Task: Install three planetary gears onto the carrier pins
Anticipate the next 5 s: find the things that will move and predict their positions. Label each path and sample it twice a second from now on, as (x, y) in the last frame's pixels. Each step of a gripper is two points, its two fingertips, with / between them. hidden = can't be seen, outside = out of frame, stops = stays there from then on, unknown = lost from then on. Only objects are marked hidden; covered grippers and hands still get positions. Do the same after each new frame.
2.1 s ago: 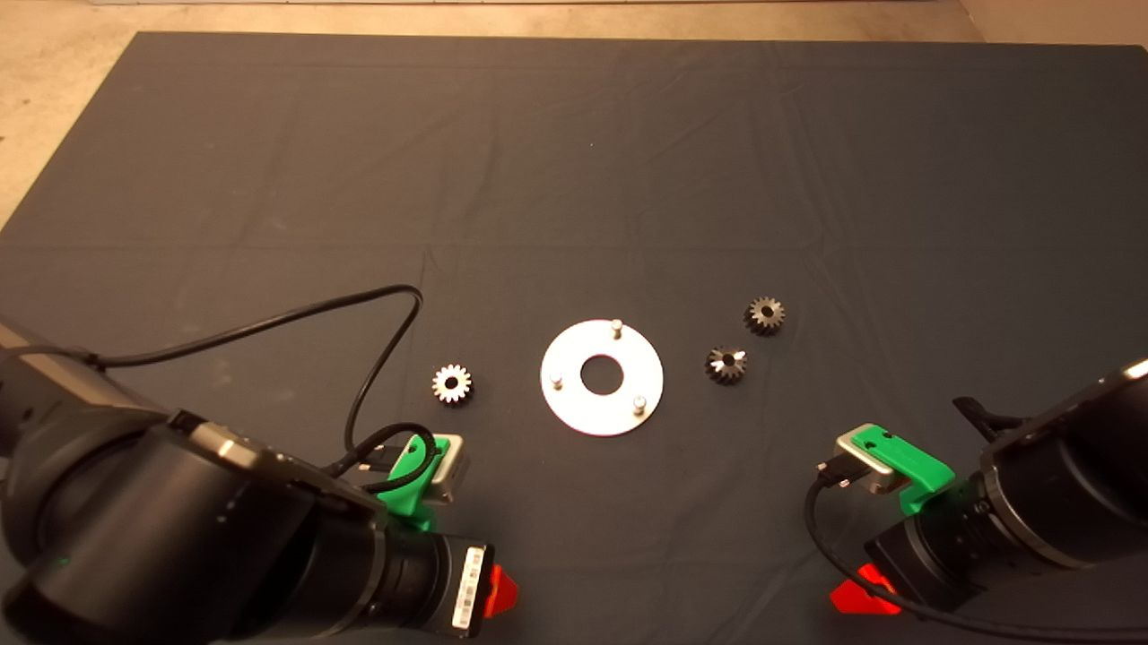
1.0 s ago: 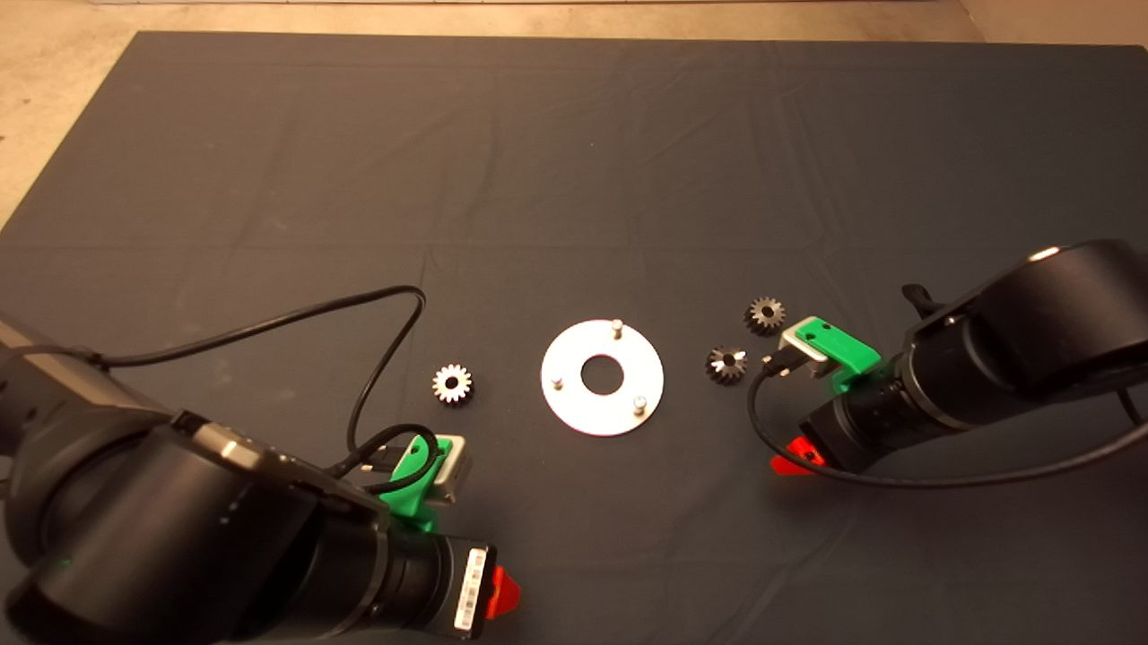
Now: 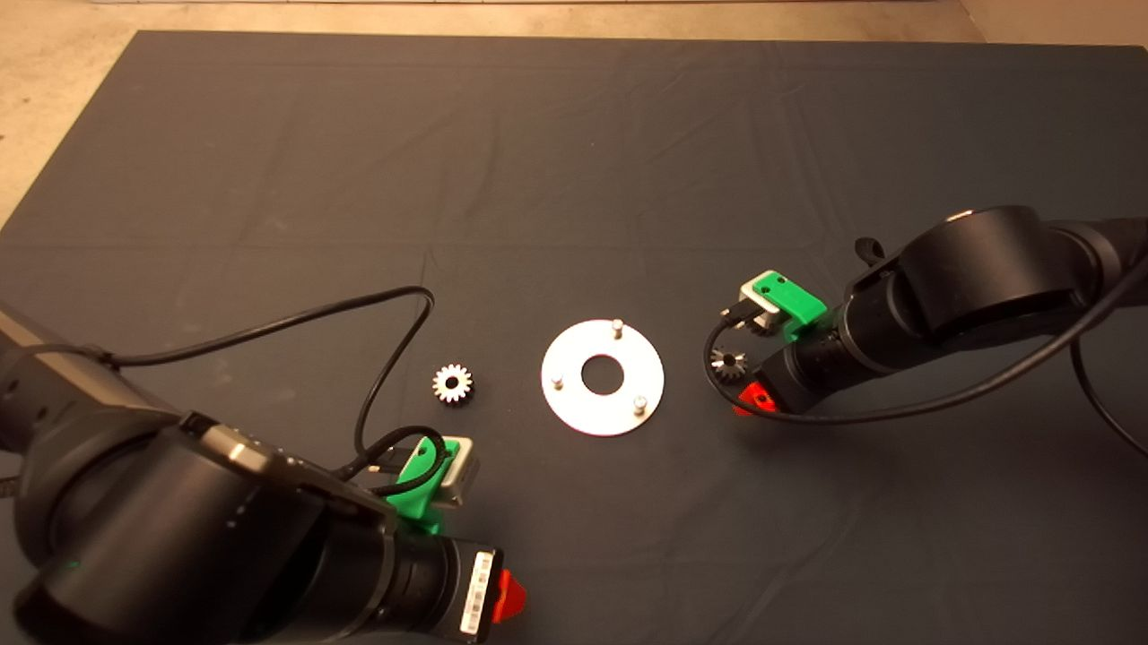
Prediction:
robot's right gripper: (744, 406)/(801, 369) (723, 386)/(781, 351) (720, 381)/(779, 351) (716, 388)/(774, 361) (700, 388)/(756, 361) (697, 383)/(745, 361) (702, 377)/(745, 358) (708, 373)/(742, 358) (713, 371)/(741, 359) (715, 371)/(740, 360) (723, 375)/(746, 364)

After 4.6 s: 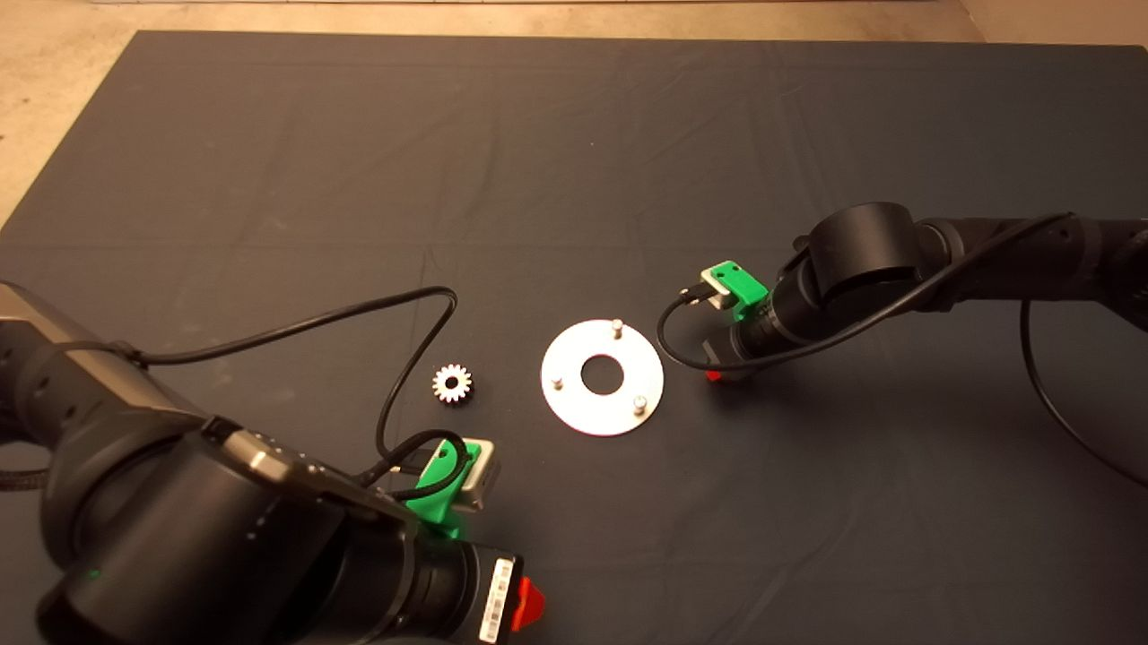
small steel gear: hidden hidden hidden (705, 357) (664, 374) hidden hidden hidden hidden hidden hidden
robot's right gripper: (715, 371)/(740, 360) (724, 376)/(747, 365) (726, 375)/(748, 360) (702, 364)/(725, 348) (659, 383)/(681, 363) (636, 397)/(657, 376) (625, 406)/(646, 386) (624, 404)/(645, 385) (625, 403)/(646, 384) (627, 413)/(647, 393) (640, 418)/(658, 398)

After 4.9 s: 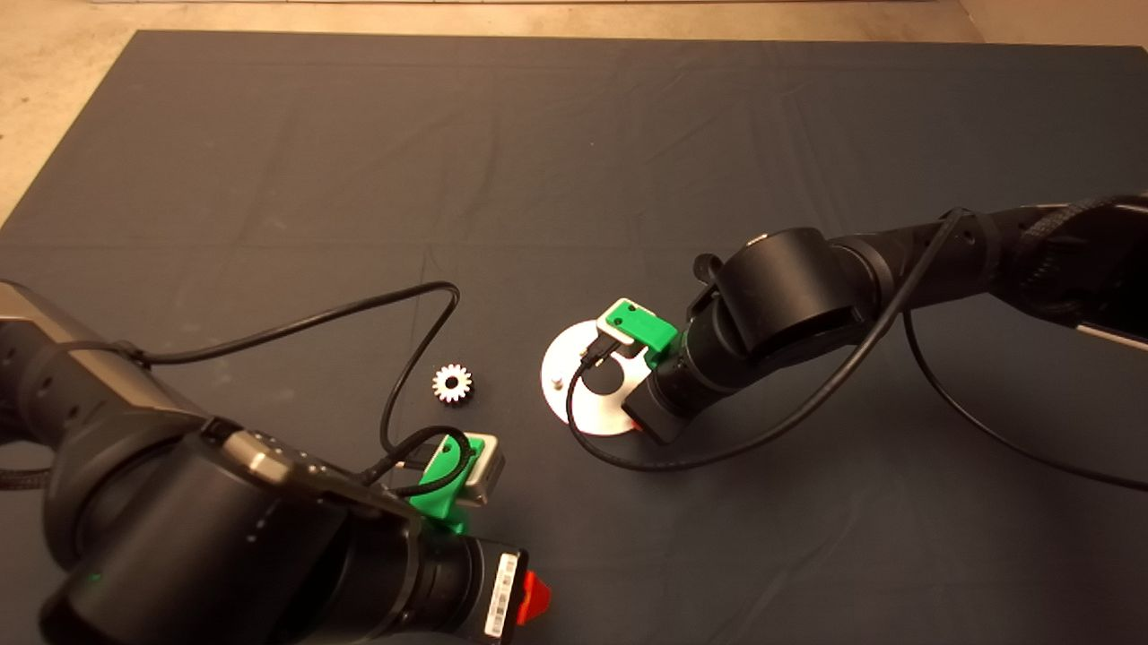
robot's right gripper: (640, 418)/(658, 398) (639, 411)/(657, 392) (631, 412)/(650, 393) (628, 411)/(647, 392) (628, 411)/(647, 392) (628, 412)/(647, 391) (626, 415)/(649, 391) (622, 420)/(653, 386) (620, 421)/(653, 385) (625, 419)/(657, 384) (624, 405)/(656, 367)

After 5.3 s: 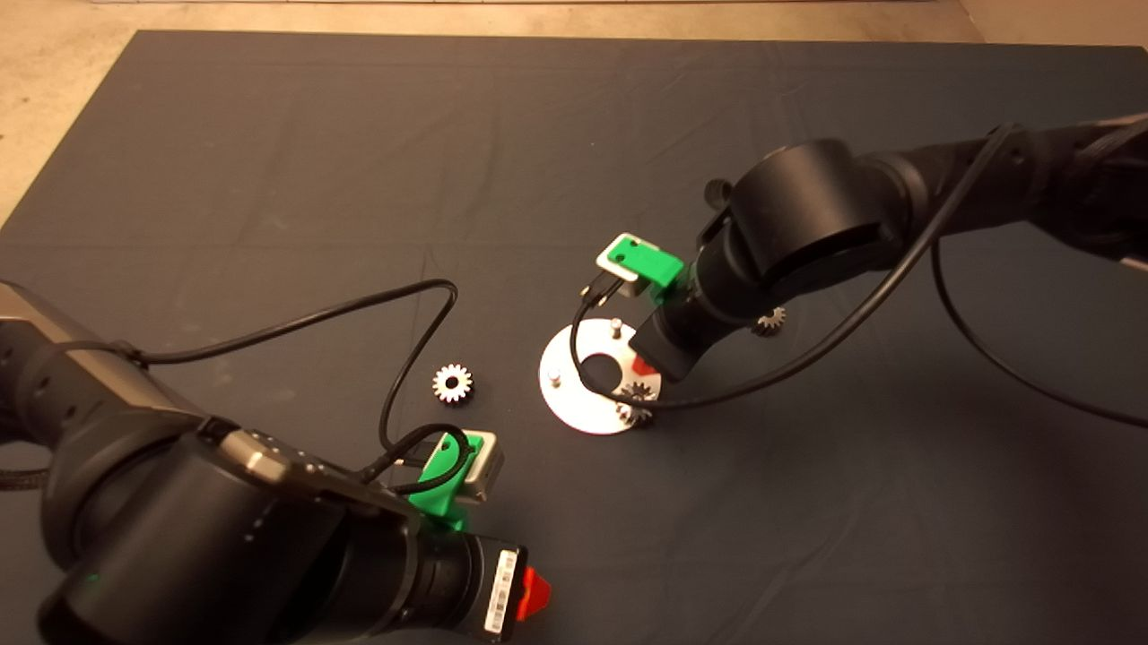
robot's right gripper: (638, 369)/(672, 331) (761, 321)/(801, 294) (774, 320)/(814, 294) (784, 331)/(829, 309) (765, 351)/(807, 332) (772, 337)/(814, 318) (757, 330)/(799, 311) stops

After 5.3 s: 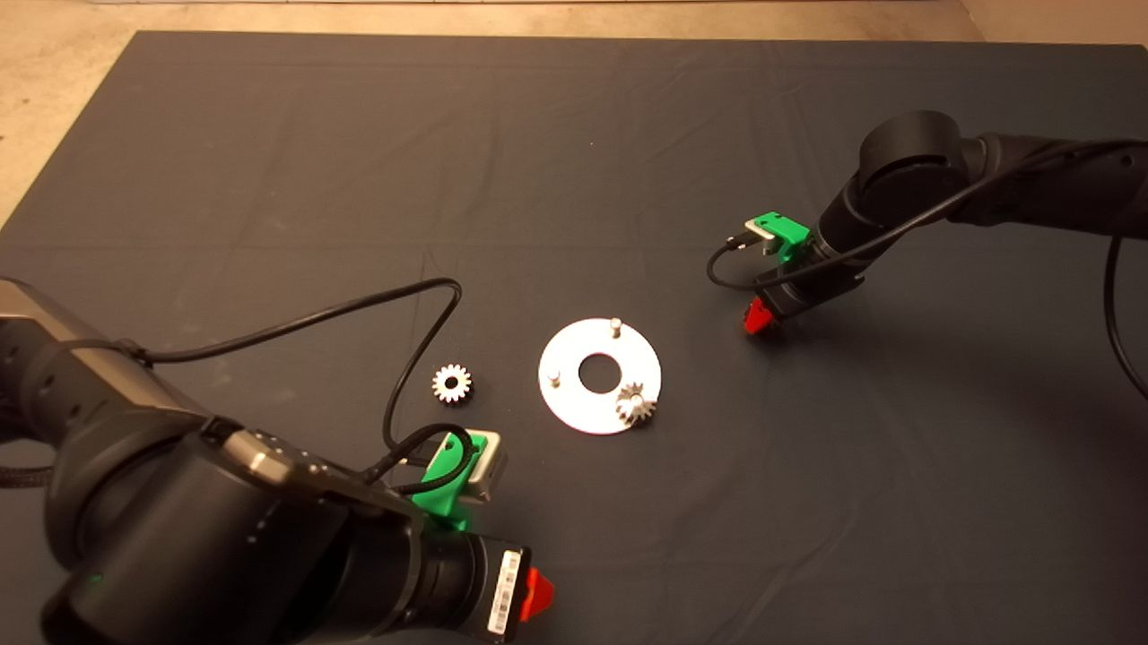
small steel gear: (766, 315) (766, 315) (764, 316) (761, 317) (761, 317) (758, 322) (752, 332) (740, 323) (677, 336) (641, 338) (622, 333)
robot's right gripper: (754, 329)/(794, 312) (752, 324)/(785, 310) (753, 334)/(780, 322) (755, 334)/(779, 325) (757, 334)/(778, 324) (755, 335)/(773, 326) (749, 346)/(765, 336) (741, 330)/(757, 319) (678, 350)/(692, 335) (644, 352)/(659, 337) (627, 349)/(641, 333)

